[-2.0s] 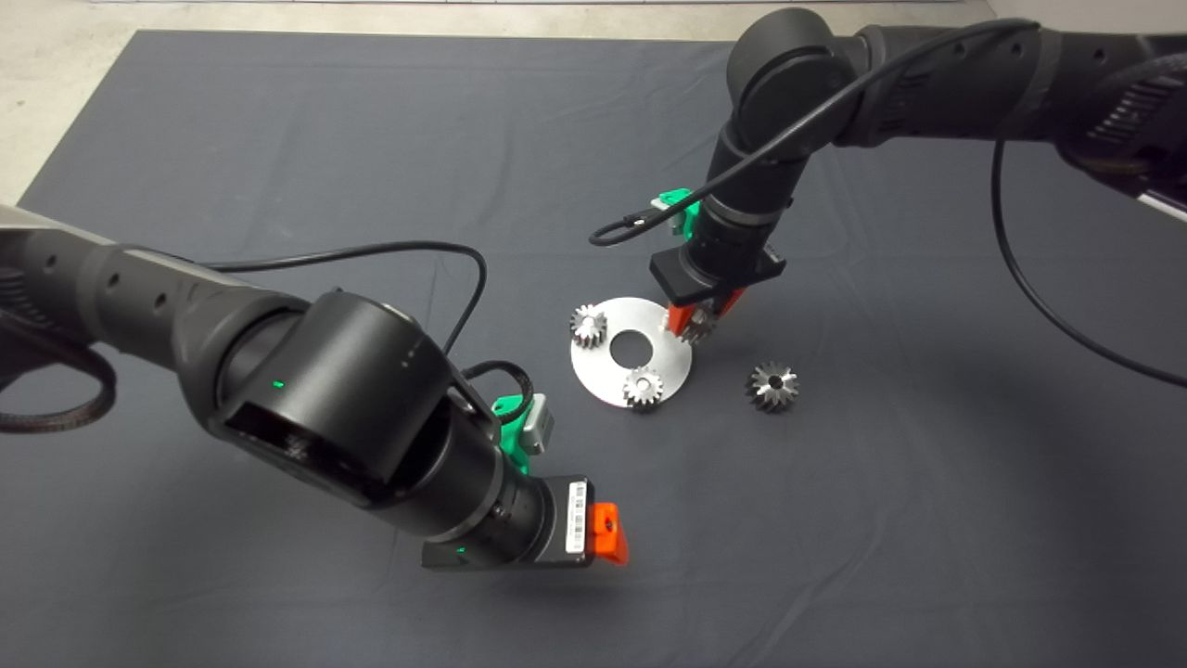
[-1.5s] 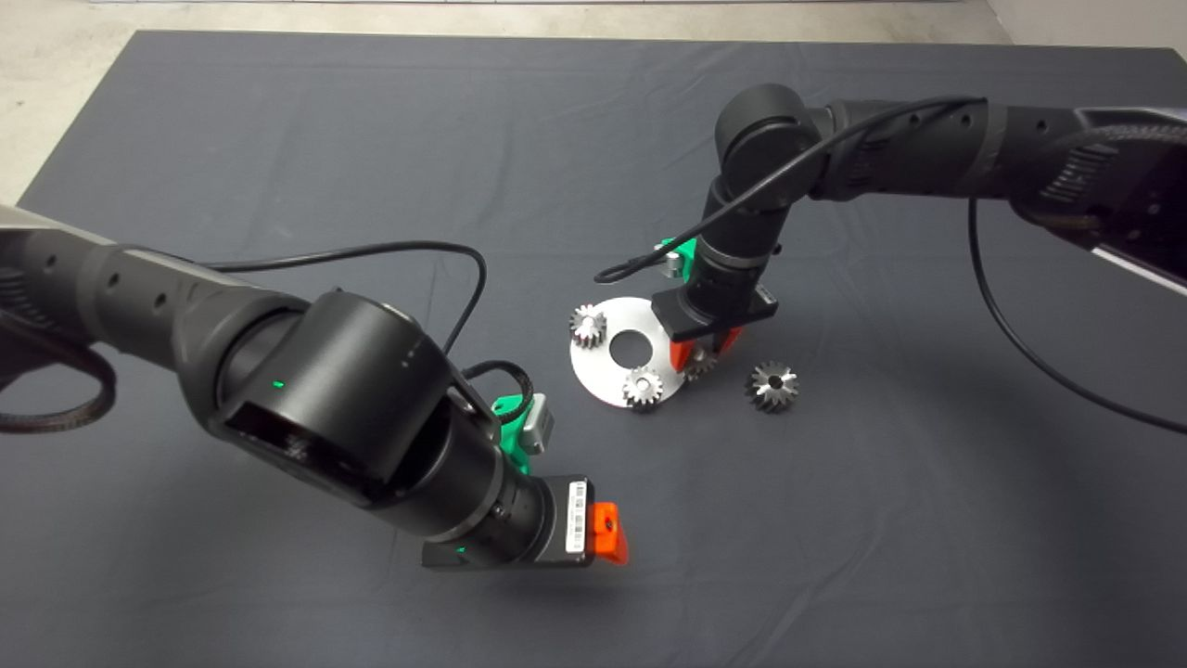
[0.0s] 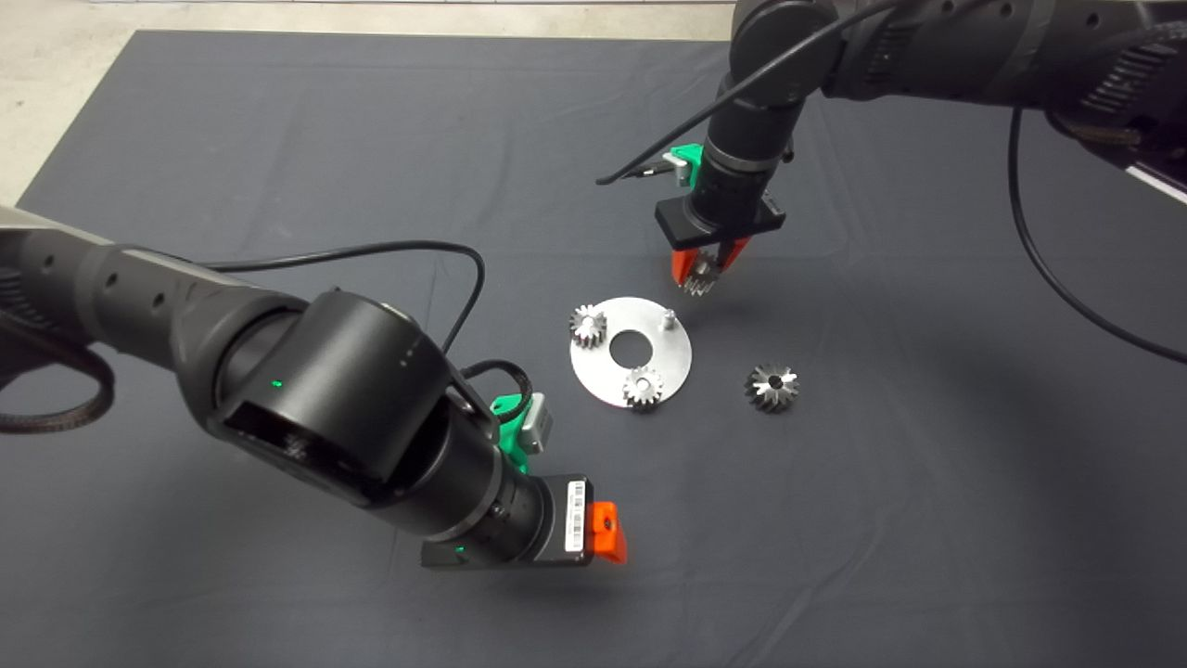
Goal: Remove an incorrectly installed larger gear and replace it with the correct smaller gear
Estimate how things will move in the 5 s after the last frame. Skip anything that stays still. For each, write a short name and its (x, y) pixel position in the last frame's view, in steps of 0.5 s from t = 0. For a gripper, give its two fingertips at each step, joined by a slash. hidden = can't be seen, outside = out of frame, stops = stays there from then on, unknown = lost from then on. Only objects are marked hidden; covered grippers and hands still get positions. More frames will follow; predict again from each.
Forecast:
small silver gear: (701, 275) (697, 289) (693, 302) (688, 311) (683, 310) (678, 309) (680, 309) (689, 309) (694, 307) (694, 301) (694, 296)
robot's right gripper: (685, 278)/(716, 271) (678, 300)/(709, 293) (675, 318)/(706, 311) (673, 313)/(703, 304) (668, 310)/(697, 301) (655, 313)/(684, 303) (672, 308)/(702, 299) (679, 311)/(708, 303) (678, 310)/(708, 302) (679, 308)/(709, 301) (680, 296)/(710, 289)

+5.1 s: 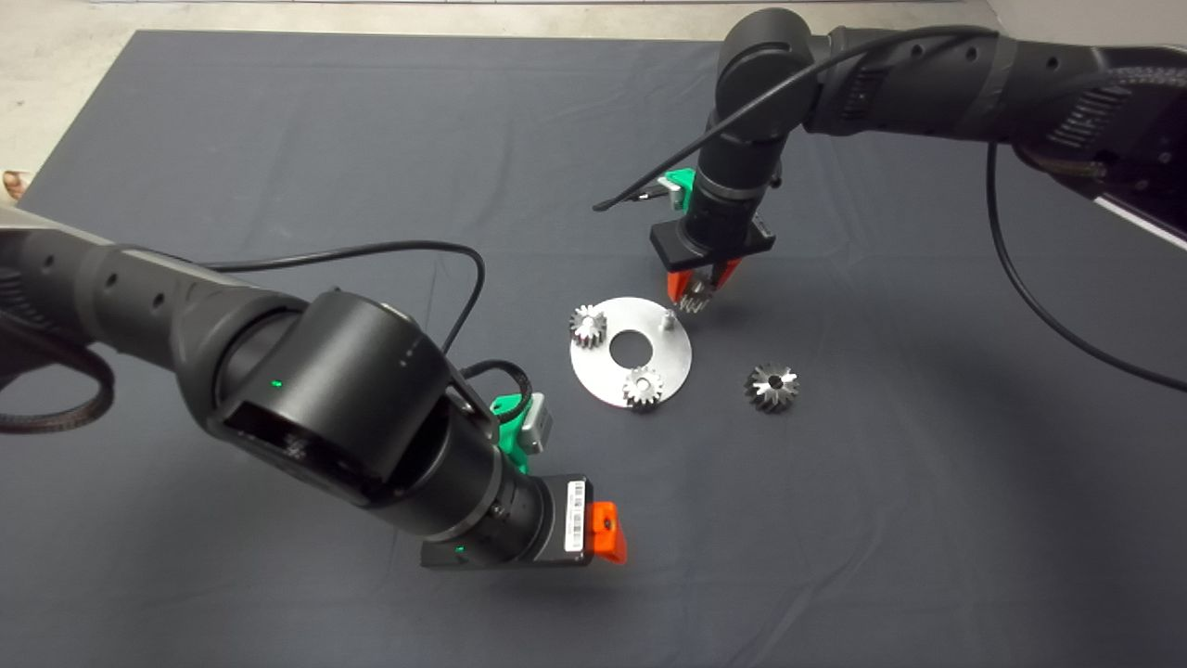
small silver gear: (694, 295) (690, 302) (687, 320) (684, 326) (682, 314) stops
robot's right gripper: (680, 297)/(710, 290) (677, 300)/(707, 292) (670, 332)/(700, 324) (670, 331)/(700, 323) (670, 315)/(700, 308) (665, 304)/(694, 297) (664, 304)/(693, 297) (659, 317)/(689, 308) (671, 312)/(700, 305) stops

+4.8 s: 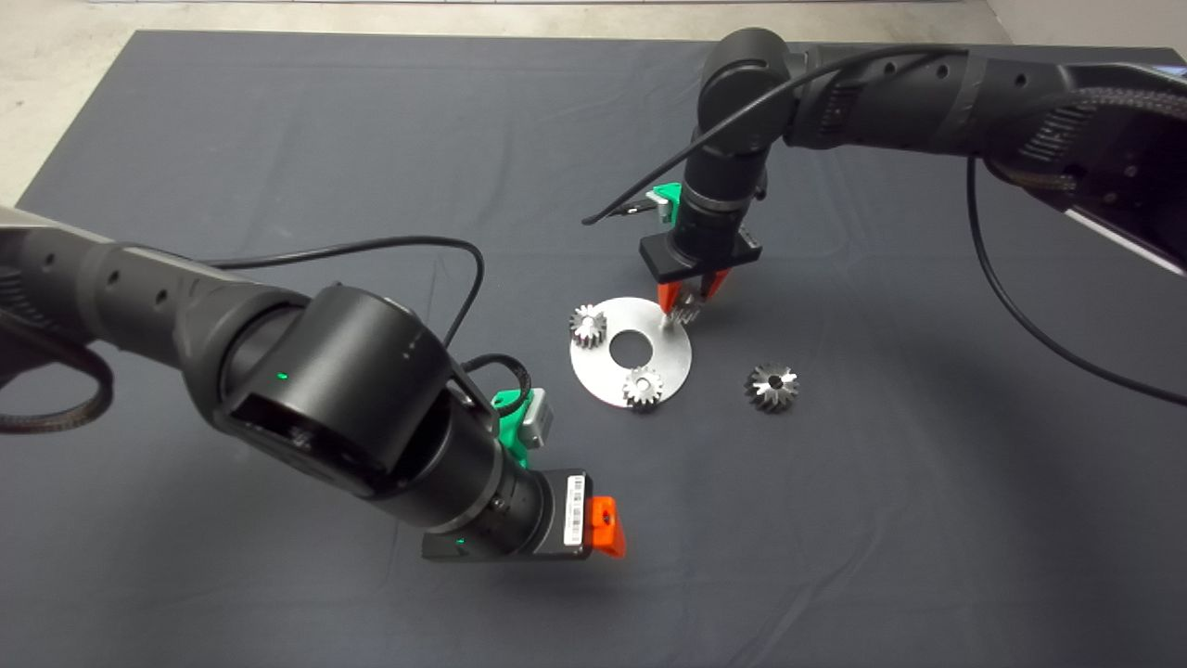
small silver gear: (686, 304) (680, 312) (678, 323) (688, 336) (692, 336) (689, 317) (688, 309) (690, 316) (689, 322) (682, 322) (677, 320)
robot's right gripper: (671, 308)/(700, 301) (666, 312)/(695, 304) (660, 326)/(690, 318) (672, 338)/(702, 330) (677, 339)/(707, 331) (672, 320)/(702, 312) (672, 312)/(702, 304) (672, 327)/(702, 319) (674, 323)/(704, 316) (663, 323)/(692, 316) (658, 320)/(688, 312)

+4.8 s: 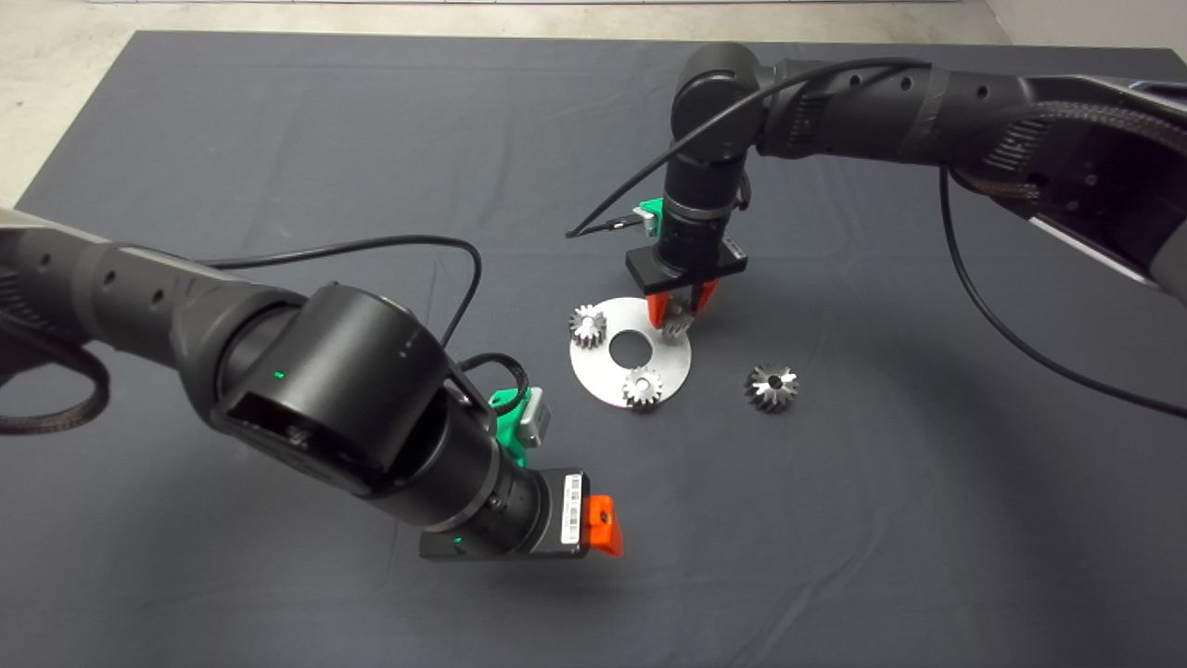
robot's right gripper: (659, 321)/(689, 313) (658, 319)/(688, 311) (658, 315)/(687, 307) (657, 311)/(687, 304) (657, 313)/(686, 306) (658, 313)/(686, 306) (657, 313)/(685, 306) (655, 314)/(683, 307) (653, 314)/(682, 307) (643, 315)/(679, 306) (634, 317)/(680, 306)

